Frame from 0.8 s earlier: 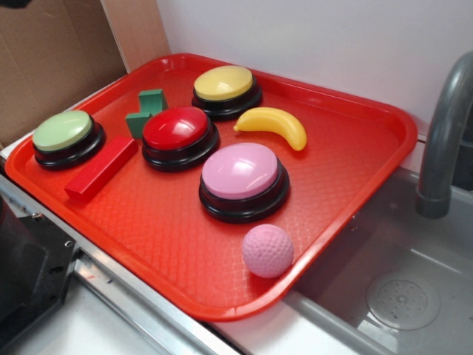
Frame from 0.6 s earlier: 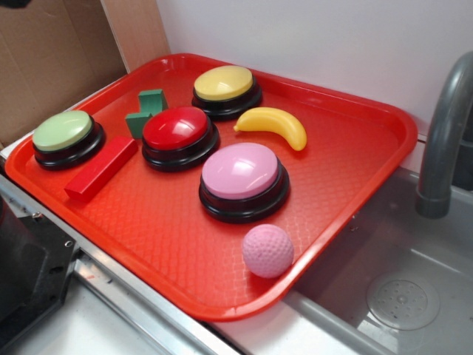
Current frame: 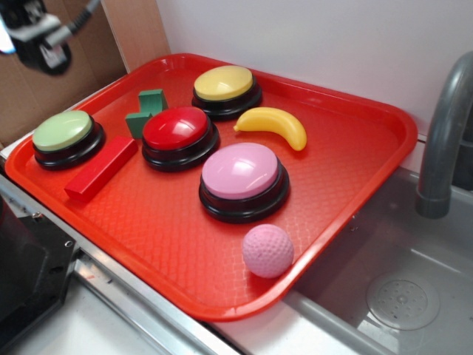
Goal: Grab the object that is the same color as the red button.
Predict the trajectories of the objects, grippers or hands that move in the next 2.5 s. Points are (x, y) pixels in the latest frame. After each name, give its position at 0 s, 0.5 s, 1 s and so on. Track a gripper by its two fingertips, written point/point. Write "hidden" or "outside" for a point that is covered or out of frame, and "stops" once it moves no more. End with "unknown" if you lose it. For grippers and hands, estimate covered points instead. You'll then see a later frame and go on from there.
red rectangular block: (101, 169) (101, 169) (101, 169) (101, 169) (107, 151) (112, 132)
red button: (180, 139) (180, 139) (180, 139) (180, 139) (185, 138) (191, 138)
robot's right gripper: (20, 51)/(60, 66) (55, 131)/(103, 145) (66, 165)/(114, 177) (76, 180)/(119, 186) (82, 179)/(115, 186) (100, 122)/(133, 129)

